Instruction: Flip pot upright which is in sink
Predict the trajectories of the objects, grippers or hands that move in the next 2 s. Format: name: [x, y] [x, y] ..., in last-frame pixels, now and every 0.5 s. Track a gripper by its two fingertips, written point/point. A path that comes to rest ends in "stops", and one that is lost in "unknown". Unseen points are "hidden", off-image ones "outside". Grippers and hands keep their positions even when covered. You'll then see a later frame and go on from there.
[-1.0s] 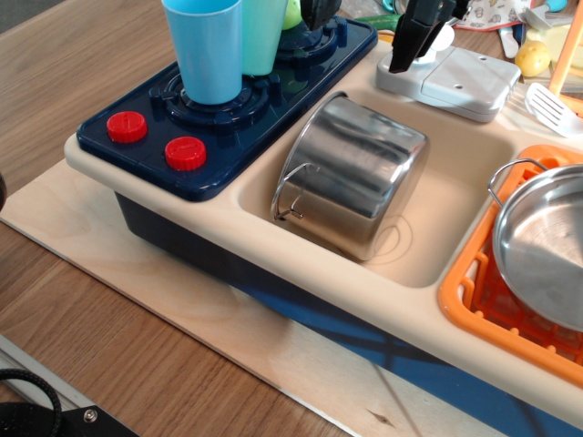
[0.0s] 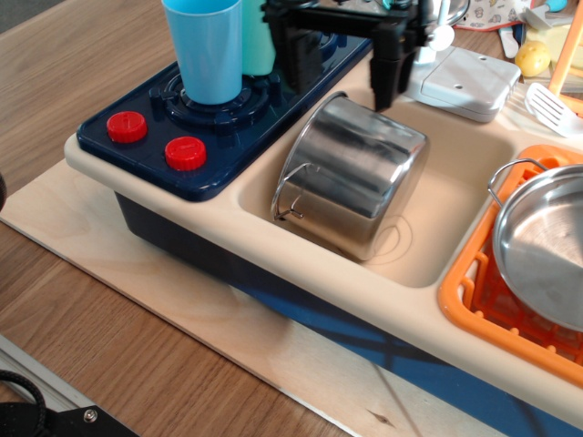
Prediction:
stainless steel pot: [349, 176] [349, 176] [353, 176] [369, 181] [369, 175]
black robot gripper: [302, 91]/[381, 111] [290, 112]/[368, 124] [308, 122]/[396, 131] [362, 134]/[425, 147] [408, 147]/[430, 159]

